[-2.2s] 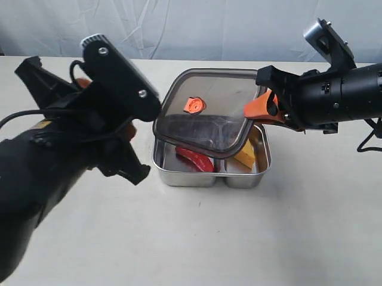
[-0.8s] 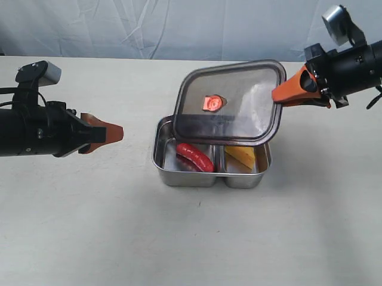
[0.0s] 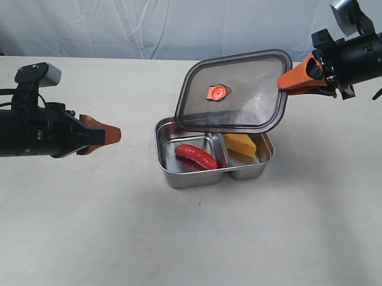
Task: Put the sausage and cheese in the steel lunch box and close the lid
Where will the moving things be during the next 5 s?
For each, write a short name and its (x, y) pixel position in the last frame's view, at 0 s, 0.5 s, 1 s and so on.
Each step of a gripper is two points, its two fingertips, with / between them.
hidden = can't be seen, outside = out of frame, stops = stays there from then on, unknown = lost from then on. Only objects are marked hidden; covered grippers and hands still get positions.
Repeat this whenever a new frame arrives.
transparent lid with orange valve: (233, 93) (209, 124) (219, 103) (228, 82) (218, 87) (201, 99) (200, 101) (206, 113) (213, 127) (213, 130) (216, 131)
robot's left gripper: (109, 133)/(122, 134) (107, 133)/(121, 134) (106, 134)/(119, 134) (123, 144)/(134, 144) (122, 111)/(127, 103) (130, 126)/(135, 115) (141, 126)/(146, 116) (144, 134)/(149, 128) (159, 146)/(163, 142) (164, 148)/(171, 147) (163, 147)/(171, 146)
robot's right gripper: (277, 86)/(281, 90) (248, 112)/(253, 115) (267, 84)/(272, 88) (276, 71)/(281, 74) (273, 72)/(278, 76) (253, 91)/(258, 94) (249, 89)/(254, 93) (253, 113)/(259, 115) (265, 108)/(271, 110) (264, 123)/(271, 125) (262, 127)/(269, 130)

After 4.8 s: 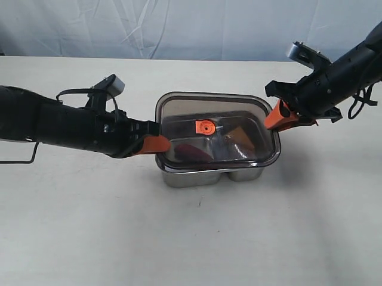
transparent lid with orange valve: (217, 131) (214, 131) (213, 132) (211, 135) (212, 137) stops
robot's left gripper: (164, 147)/(171, 146) (162, 150)/(170, 149) (161, 151)/(170, 150) (156, 155)/(172, 154) (155, 156)/(177, 156) (155, 156)/(177, 156) (140, 159)/(162, 161) (160, 103)/(161, 103) (146, 86)/(146, 86) (163, 99)/(163, 99) (169, 107)/(170, 107)
robot's right gripper: (263, 128)/(270, 130) (260, 123)/(267, 125) (257, 124)/(264, 125) (255, 126)/(263, 128) (257, 130)/(265, 132) (249, 134)/(274, 140) (256, 119)/(282, 124) (243, 107)/(243, 107) (239, 111)/(240, 111) stops

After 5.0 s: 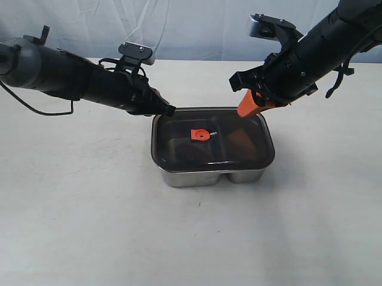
robot's left gripper: (169, 107)/(170, 107) (163, 91)/(163, 91) (187, 112)/(187, 112) (180, 139)/(180, 140) (180, 138)/(181, 138) (179, 108)/(179, 108) outside outside outside (20, 159)/(20, 159) outside
robot's right gripper: (239, 112)/(240, 112) (239, 112)/(240, 112) (243, 126)/(244, 126) (247, 153)/(248, 153) (246, 154)/(247, 154) (248, 131)/(249, 131) (299, 49)/(300, 49) outside (366, 144)/(366, 144) (363, 146)/(363, 146) outside

